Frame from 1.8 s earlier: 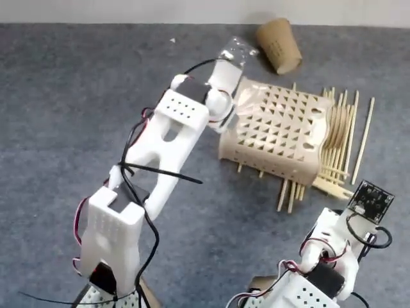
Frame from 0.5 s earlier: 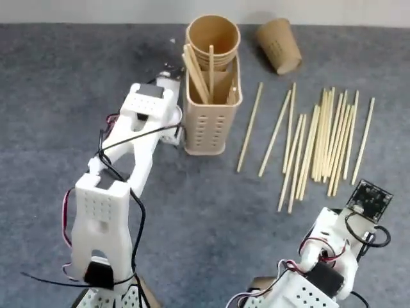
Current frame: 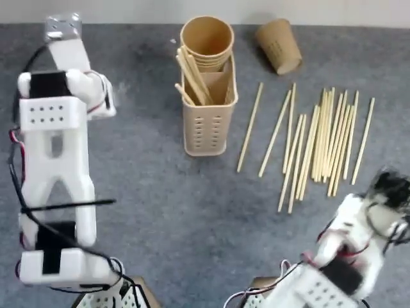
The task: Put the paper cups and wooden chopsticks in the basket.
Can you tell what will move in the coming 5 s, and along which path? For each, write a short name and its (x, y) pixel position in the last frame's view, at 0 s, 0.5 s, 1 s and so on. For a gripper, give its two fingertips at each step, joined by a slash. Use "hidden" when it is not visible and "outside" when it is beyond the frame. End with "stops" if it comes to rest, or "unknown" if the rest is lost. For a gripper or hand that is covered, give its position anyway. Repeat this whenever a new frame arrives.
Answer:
wooden chopstick: hidden hidden hidden hidden hidden hidden (210, 32) hidden (264, 61) (242, 56) (221, 48)
left gripper: (96, 103)/(102, 100) (113, 149)/(118, 149) (111, 154)/(116, 154) (110, 158)/(115, 158) (110, 159)/(116, 159) (111, 160)/(116, 160) (111, 160)/(116, 160) (113, 161)/(119, 161) (118, 162)/(123, 163) stops
right gripper: (359, 199)/(366, 202) outside outside outside outside outside (218, 6)/(226, 6) (247, 12)/(256, 12) (262, 50)/(271, 49) (238, 48)/(247, 46) (217, 39)/(227, 37)

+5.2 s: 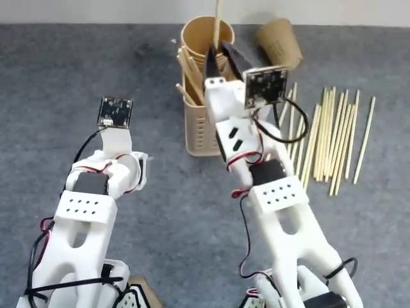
wooden chopstick: (215, 50) (210, 70) (204, 89) (203, 93) stops
wooden chopstick: (292, 163) (292, 163) (292, 163) (292, 163) (292, 163) (296, 161) (291, 126) (281, 68) (265, 55) (245, 71) (225, 87)
wooden chopstick: (299, 164) (299, 164) (299, 164) (299, 164) (299, 164) (300, 162) (294, 127) (284, 69) (264, 56) (238, 71) (212, 87)
wooden chopstick: (291, 128) (291, 128) (291, 128) (291, 128) (291, 128) (296, 127) stops
right gripper: (212, 45)/(222, 42) (249, 86)/(262, 86) (286, 128)/(302, 129) (287, 143)/(303, 143) (289, 144)/(305, 144) (296, 141)/(307, 142) (294, 98)/(302, 98) (285, 28)/(294, 28) (269, 7)/(281, 5) (248, 19)/(266, 14) (227, 31)/(250, 23)

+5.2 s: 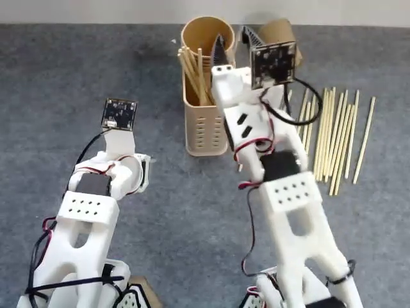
wooden chopstick: (365, 141) (365, 141) (363, 140) (360, 140) (357, 139) hidden hidden hidden hidden (284, 45) (238, 49)
wooden chopstick: (352, 135) (352, 135) (352, 135) (352, 135) (352, 135) hidden hidden hidden hidden (281, 42) (235, 46)
right gripper: (219, 35)/(244, 27) (326, 106)/(345, 108) (364, 136)/(380, 140) (358, 137)/(370, 140) (351, 139)/(360, 141) (356, 94)/(365, 96) (360, 49)/(369, 51) (275, 8)/(285, 8) (240, 0)/(250, 0) (269, 41)/(281, 40) (230, 53)/(243, 53)

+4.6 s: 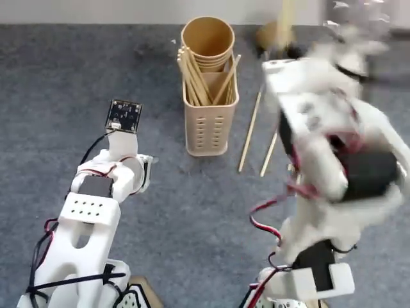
wooden chopstick: (284, 45) (227, 50) (225, 73) (214, 93) (199, 101) stops
wooden chopstick: (281, 42) (224, 47) (222, 72) (213, 92) (201, 99) stops
right gripper: (277, 51)/(290, 50) (218, 54)/(232, 53) (209, 70)/(233, 66) (256, 86)/(280, 83) (335, 110)/(349, 113) (336, 137)/(350, 140) (337, 150)/(350, 154) (337, 154)/(349, 158) (336, 156)/(348, 159) (337, 157)/(348, 160) (339, 158)/(349, 161)

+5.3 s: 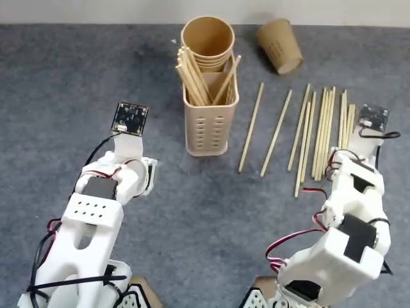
wooden chopstick: (344, 133) (349, 133) (346, 111) (340, 74) (235, 51) (217, 53) (226, 91) stops
right gripper: (341, 158)/(350, 162) (344, 157)/(350, 159) (343, 114)/(350, 116) (340, 44)/(350, 46) (231, 44)/(240, 44) (213, 51)/(225, 49) (260, 67)/(276, 64) (310, 106)/(325, 107) (277, 136)/(290, 136) (268, 147)/(277, 147) (275, 141)/(281, 141)

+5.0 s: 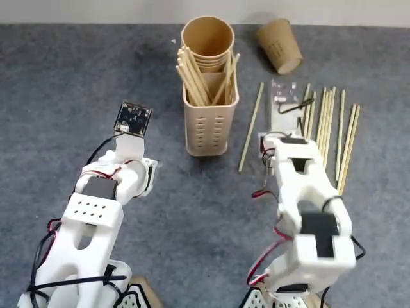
wooden chopstick: (281, 130) (254, 100) (227, 70) (204, 78) (197, 104) stops
wooden chopstick: (303, 150) (303, 150) (303, 150) (303, 150) hidden hidden hidden hidden (295, 150) stops
right gripper: (275, 141)/(281, 141) (249, 106)/(261, 105) (222, 71)/(241, 68) (225, 56)/(246, 51) (266, 101)/(283, 98) (286, 142)/(303, 143) (287, 146)/(302, 146) (290, 146)/(302, 147) (293, 147)/(302, 148) (296, 133)/(307, 135) (293, 131)/(307, 132)

